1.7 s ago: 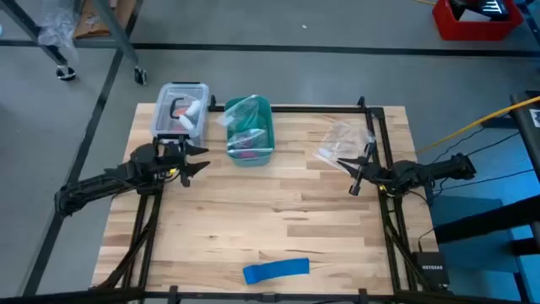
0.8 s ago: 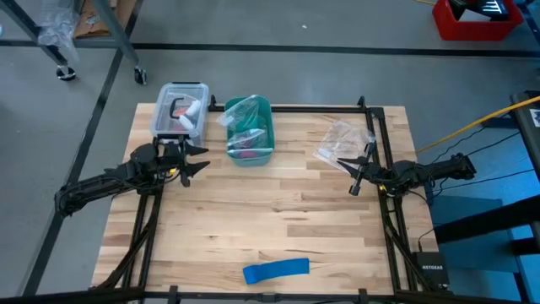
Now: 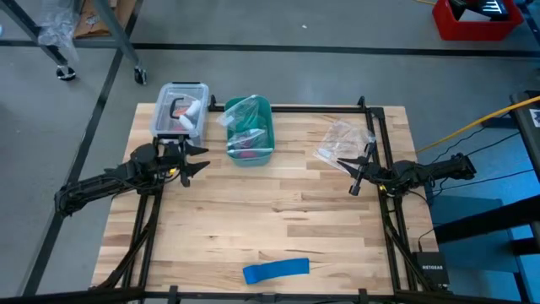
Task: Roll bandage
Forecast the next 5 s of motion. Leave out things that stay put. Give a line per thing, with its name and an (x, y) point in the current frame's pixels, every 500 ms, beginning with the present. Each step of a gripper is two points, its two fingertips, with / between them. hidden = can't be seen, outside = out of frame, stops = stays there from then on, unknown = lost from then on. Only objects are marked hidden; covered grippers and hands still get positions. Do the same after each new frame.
robot's left gripper: (210, 151)/(211, 162) (210, 151)/(211, 162) (210, 151)/(211, 162) (209, 150)/(212, 161) (208, 146)/(209, 152) (211, 151)/(209, 160) (224, 166)/(220, 173) (249, 208)/(246, 216) (253, 246)/(252, 251) (237, 273)/(237, 273) (242, 262)/(244, 267)
robot's right gripper: (337, 161)/(337, 160) (337, 161)/(337, 160) (337, 161)/(337, 160) (337, 161)/(337, 160) (337, 160)/(338, 159) (336, 166)/(336, 164) (336, 165)/(337, 163) (336, 177)/(336, 175) (338, 188)/(337, 186) (332, 196)/(332, 195) (330, 197)/(330, 195)

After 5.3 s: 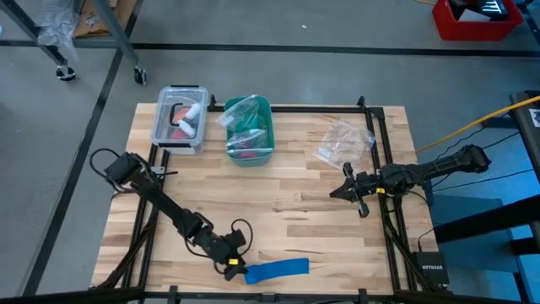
robot's left gripper: (245, 264)/(247, 272) (247, 265)/(249, 273) (250, 272)/(252, 279) (252, 277)/(252, 285) (253, 274)/(253, 282) (246, 282)/(247, 289) (251, 284)/(251, 291) (254, 276)/(254, 284) (255, 278)/(255, 286) (253, 286)/(253, 287) (273, 275)/(273, 275)

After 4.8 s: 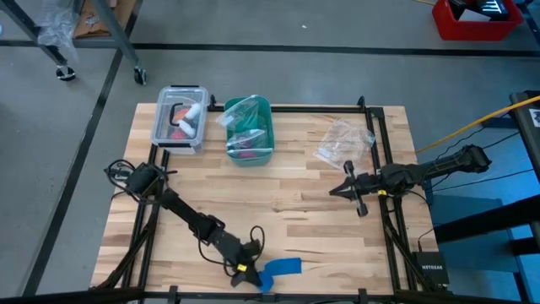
blue bandage: (278, 272) (289, 249) (304, 213) (311, 194) (312, 188) (313, 185) (313, 183) (313, 182) (313, 183) (313, 184) (313, 188)
robot's left gripper: (263, 284)/(263, 284) (287, 249)/(287, 249) (304, 212)/(304, 212) (310, 194)/(309, 194) (310, 189)/(310, 189) stops
robot's right gripper: (330, 194)/(329, 193) (334, 185)/(333, 183) (327, 189)/(326, 177) (324, 197)/(322, 185) (323, 199)/(320, 187) (323, 198)/(321, 187) (322, 198)/(320, 186) (322, 198)/(320, 186) (320, 198)/(319, 192) (317, 197)/(316, 193) (319, 203)/(319, 203)

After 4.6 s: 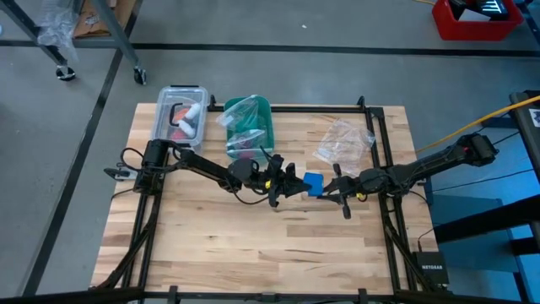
blue bandage: (313, 184) (313, 189) (314, 194) (314, 198) (312, 211) (309, 224) (304, 242) (304, 240) (308, 220) (311, 210) (312, 208)
robot's left gripper: (312, 187)/(312, 187) (312, 185)/(312, 185) (314, 183)/(314, 183) (312, 205)/(312, 205) (309, 223)/(309, 223) (306, 234)/(305, 234) (301, 245)/(301, 246) (304, 237)/(304, 237) (308, 217)/(308, 217) (311, 207)/(311, 207) (312, 205)/(312, 205)
robot's right gripper: (317, 197)/(316, 193) (320, 204)/(320, 204) (323, 202)/(323, 202) (316, 198)/(316, 198) (314, 197)/(314, 197) (311, 210)/(308, 203) (311, 211)/(308, 203) (320, 225)/(315, 218) (327, 239)/(321, 231) (320, 227)/(316, 218) (317, 225)/(314, 216)

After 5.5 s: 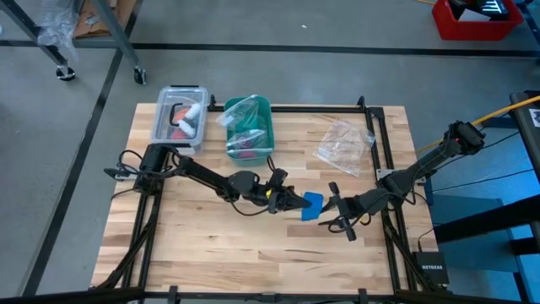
blue bandage: (312, 206) (312, 207) (312, 206) (313, 208) (310, 214) (308, 225) (303, 235) (302, 236) (305, 229) (308, 223) (310, 219)
robot's left gripper: (311, 205)/(311, 206) (311, 206)/(311, 206) (311, 205)/(311, 205) (312, 202)/(312, 202) (310, 215)/(310, 215) (305, 233)/(305, 233) (302, 239)/(302, 239) (301, 241)/(301, 241) (305, 229)/(305, 229) (307, 221)/(307, 221) (308, 219)/(308, 219)
robot's right gripper: (318, 224)/(315, 215) (316, 223)/(313, 214) (315, 220)/(314, 217) (317, 224)/(317, 224) (316, 211)/(316, 211) (314, 216)/(314, 216) (315, 220)/(313, 215) (320, 231)/(317, 224) (317, 226)/(314, 219) (317, 225)/(314, 217) (314, 216)/(312, 210)

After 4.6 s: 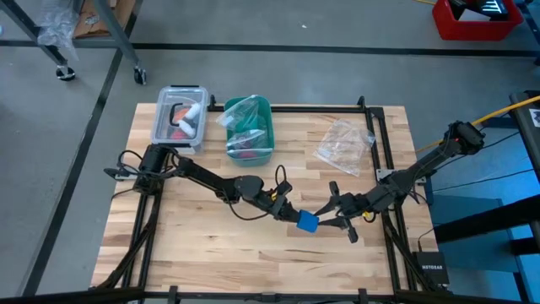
blue bandage: (308, 221) (311, 219) (313, 216) (317, 215) (321, 215) (324, 215) (325, 216) (329, 219) stops
robot's left gripper: (308, 221)/(308, 221) (308, 219)/(308, 219) (304, 226)/(302, 227) (297, 231)/(295, 232) (299, 229)/(297, 231) (299, 229)/(297, 230) (299, 229)/(297, 230) (299, 229)/(297, 230) (299, 229)/(297, 230) (301, 227)/(299, 229) (311, 204)/(310, 208)
robot's right gripper: (316, 223)/(313, 215) (313, 214)/(313, 211) (317, 210)/(317, 210) (322, 210)/(322, 209) (325, 210)/(325, 210) (329, 210)/(329, 209) (329, 213)/(330, 206) (334, 221)/(334, 212) (340, 231)/(338, 221) (343, 234)/(337, 224) (344, 204)/(337, 189)

